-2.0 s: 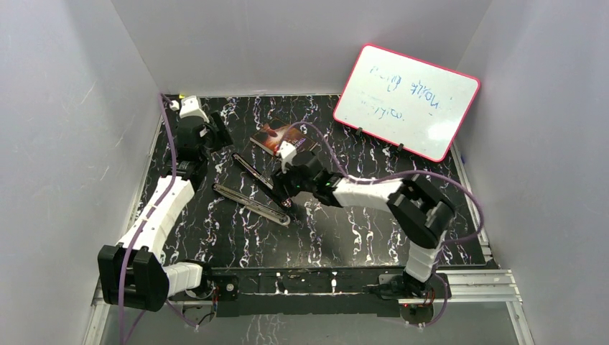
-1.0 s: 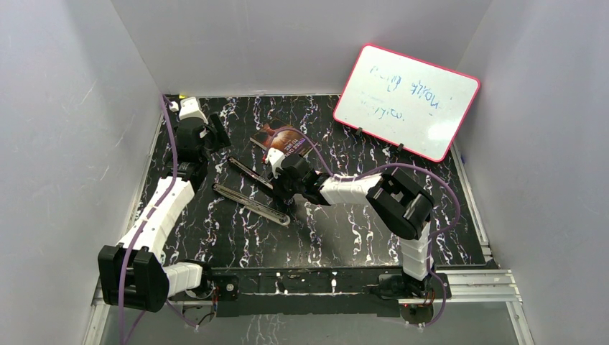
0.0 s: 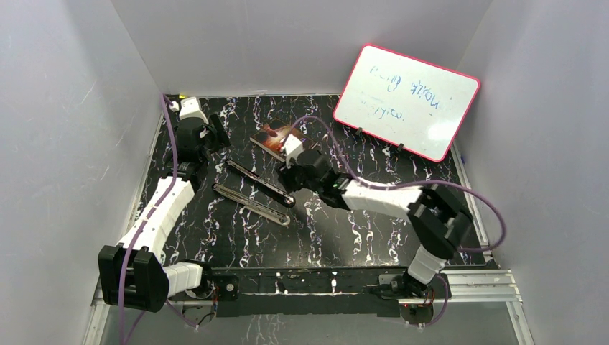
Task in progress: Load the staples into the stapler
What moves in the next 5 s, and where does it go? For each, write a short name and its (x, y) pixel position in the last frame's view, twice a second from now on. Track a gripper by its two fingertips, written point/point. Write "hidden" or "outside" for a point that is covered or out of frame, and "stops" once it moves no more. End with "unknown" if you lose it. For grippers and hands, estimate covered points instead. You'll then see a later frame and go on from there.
left gripper: (229, 144)/(217, 115) (240, 148)/(232, 118) (277, 159)/(275, 130) (303, 169)/(302, 140) (323, 177)/(321, 149) (336, 181)/(333, 154) (331, 179)/(331, 151) (332, 182)/(331, 155) (334, 187)/(331, 160) (334, 190)/(332, 164) (332, 192)/(333, 169)
right gripper: (287, 193)/(279, 178) (338, 191)/(333, 182) (351, 193)/(346, 187) stops

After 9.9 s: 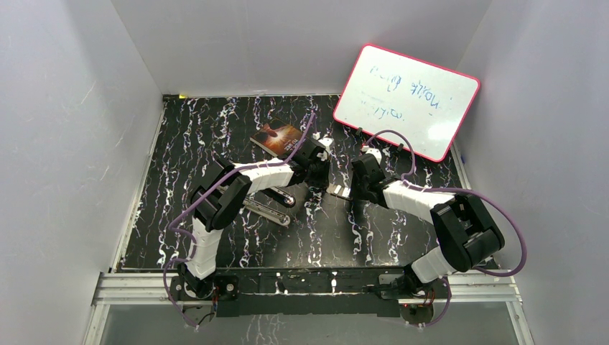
left gripper: (324, 193)/(328, 176) (324, 193)/(329, 178) (327, 195)/(331, 178) (329, 195)/(333, 178) (330, 196)/(333, 179) (329, 197)/(332, 180) (330, 197)/(333, 181) (329, 197)/(332, 181) (332, 197)/(334, 181) (333, 197)/(337, 183) (333, 198)/(338, 186)

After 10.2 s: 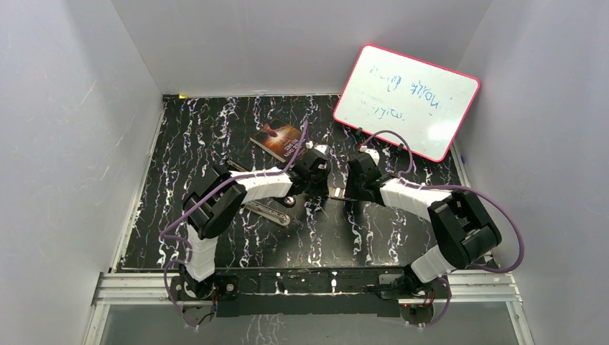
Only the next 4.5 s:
small tray of staples: (339, 193) (339, 193) (339, 193) (339, 192) (339, 191) (339, 191) (338, 191) (341, 188) (344, 183) (349, 181)
left gripper: (324, 197)/(327, 187) (324, 197)/(327, 187) (324, 197)/(327, 187) (324, 197)/(327, 187) (325, 197)/(328, 187) (325, 197)/(328, 187) (324, 196)/(327, 185) (323, 183)/(325, 165) (323, 169)/(322, 142) (296, 144)/(292, 112)
right gripper: (346, 199)/(344, 191) (344, 198)/(343, 191) (343, 198)/(341, 190) (342, 196)/(340, 188) (341, 195)/(339, 187) (341, 194)/(340, 187) (346, 196)/(344, 188) (344, 200)/(341, 191) (340, 203)/(337, 195) (328, 215)/(322, 208)

